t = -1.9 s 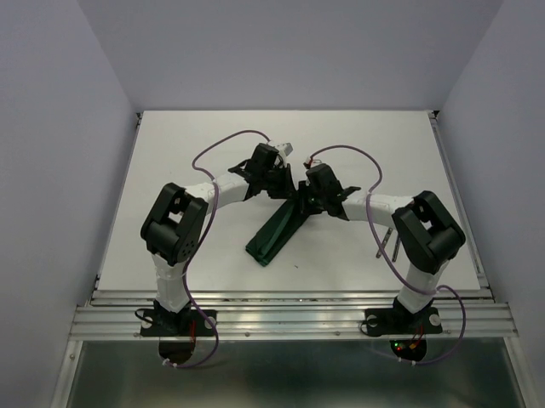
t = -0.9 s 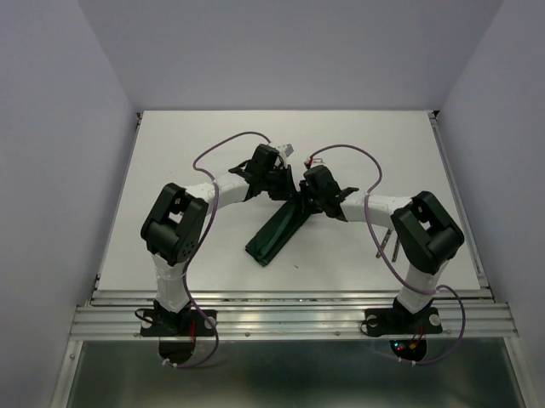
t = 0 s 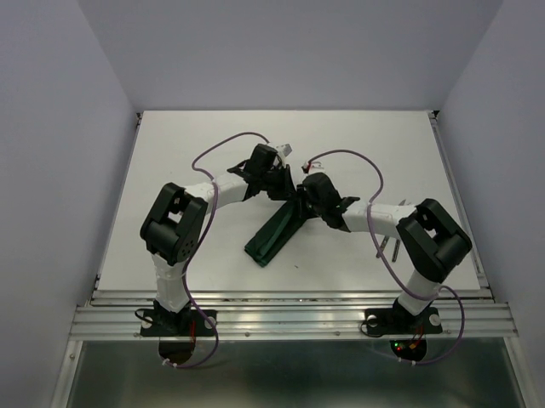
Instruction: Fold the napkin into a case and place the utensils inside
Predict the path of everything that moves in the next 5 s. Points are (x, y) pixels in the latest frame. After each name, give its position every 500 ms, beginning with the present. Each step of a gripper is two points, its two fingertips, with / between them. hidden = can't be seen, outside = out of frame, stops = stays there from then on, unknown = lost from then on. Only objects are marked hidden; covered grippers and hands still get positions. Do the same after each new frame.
robot's left gripper: (299, 198)/(299, 198) (296, 200)/(296, 200) (297, 200)/(297, 200) (297, 200)/(297, 200) (294, 207)/(294, 207) (292, 210)/(292, 210) (291, 212)/(291, 212) (293, 212)/(293, 212) (298, 212)/(298, 212) stops

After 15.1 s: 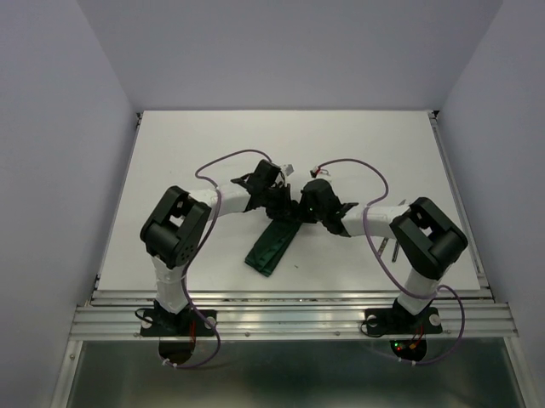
dark green napkin: (275, 238) (278, 235) (278, 237) (277, 238) (279, 234) (281, 232) (282, 232) (282, 232) (282, 232) (283, 229) (287, 225)
robot's left gripper: (296, 220)/(296, 220) (281, 205)/(281, 205) (267, 214)/(267, 214) (275, 222)/(275, 222) (284, 214)/(284, 214) (273, 201)/(275, 201) (266, 222)/(288, 227) (269, 245)/(281, 251) (267, 251)/(274, 255) (272, 251)/(272, 251) (278, 245)/(278, 245)
robot's right gripper: (294, 213)/(294, 213) (292, 204)/(302, 205) (306, 217)/(307, 217) (301, 225)/(302, 225) (298, 217)/(299, 217) (309, 212)/(313, 213) (320, 220)/(324, 221) (316, 222)/(321, 223) (309, 230)/(314, 231) (298, 243)/(304, 245) (298, 242)/(303, 244)

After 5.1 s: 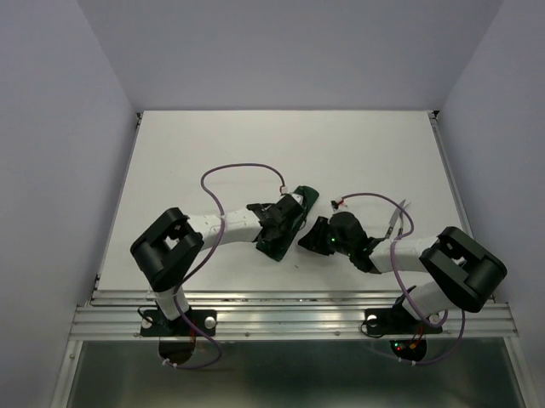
robot's left gripper: (280, 244)/(280, 244) (281, 243)/(281, 243) (285, 245)/(285, 245) (288, 247)/(288, 247) (286, 245)/(286, 245) (278, 242)/(291, 245) (277, 224)/(297, 231) (279, 218)/(299, 226) (281, 229)/(298, 237) (283, 231)/(294, 236) (290, 232)/(290, 232)
robot's right gripper: (298, 241)/(304, 243) (290, 239)/(294, 240) (290, 242)/(290, 242) (288, 241)/(288, 241) (288, 240)/(288, 240) (292, 231)/(299, 233) (315, 223)/(326, 227) (333, 218)/(346, 224) (331, 221)/(344, 226) stops

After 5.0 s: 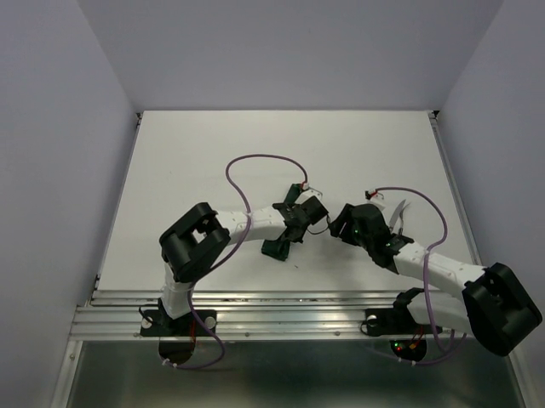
dark green napkin: (286, 222) (305, 223) (330, 223) (332, 222) (327, 220) (322, 217) (321, 216) (319, 214) (323, 208) (326, 202) (324, 201)
robot's left gripper: (290, 232)/(290, 232) (306, 234)/(306, 234) (328, 226)/(328, 226) (331, 227)/(331, 227) (319, 221)/(319, 221) (298, 210)/(307, 210) (303, 221)/(303, 221) (297, 241)/(297, 241) (296, 236)/(296, 236) (295, 221)/(295, 221) (280, 203)/(290, 204)
robot's right gripper: (330, 225)/(343, 229) (340, 213)/(353, 219) (349, 199)/(362, 205) (351, 194)/(364, 200) (349, 197)/(362, 203) (343, 206)/(352, 210) (334, 198)/(334, 198) (331, 196)/(331, 196) (343, 183)/(345, 183) (381, 215)/(393, 223) (379, 223)/(391, 232)

